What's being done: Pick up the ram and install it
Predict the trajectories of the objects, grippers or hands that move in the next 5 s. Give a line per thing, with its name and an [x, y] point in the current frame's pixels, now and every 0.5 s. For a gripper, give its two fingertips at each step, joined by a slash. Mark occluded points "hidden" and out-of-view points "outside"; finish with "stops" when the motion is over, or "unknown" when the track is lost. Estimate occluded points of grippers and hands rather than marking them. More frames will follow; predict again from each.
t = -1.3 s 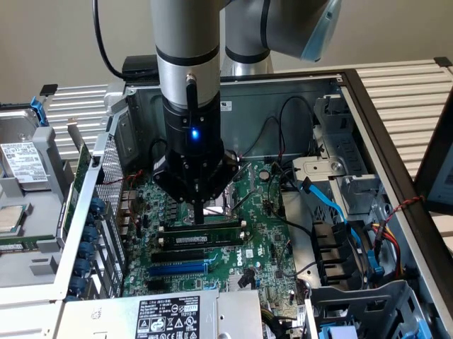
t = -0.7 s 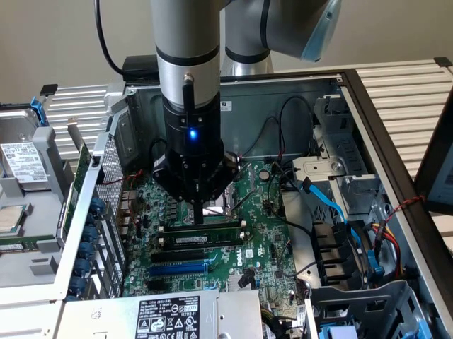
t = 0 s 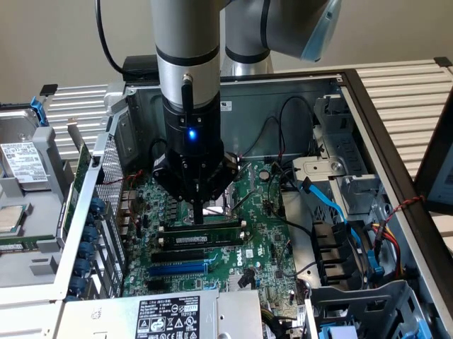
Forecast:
black robot gripper: [199, 225]/[199, 222] [187, 226]/[187, 223] [177, 230]/[177, 227] [173, 235]/[173, 233] stops

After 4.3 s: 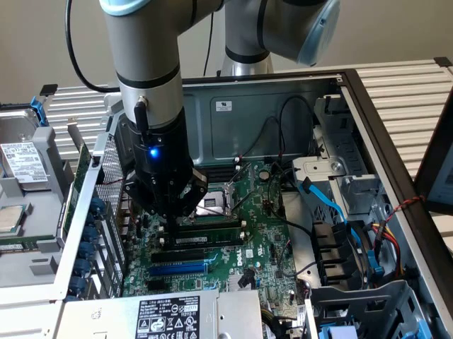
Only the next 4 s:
black robot gripper: [173, 237]/[173, 234] [172, 237]/[172, 234] [172, 237]/[172, 234] [172, 237]/[172, 234] [172, 236]/[172, 234] [172, 232]/[172, 229] [180, 226]/[180, 223] [192, 222]/[192, 219] [204, 218]/[204, 215]

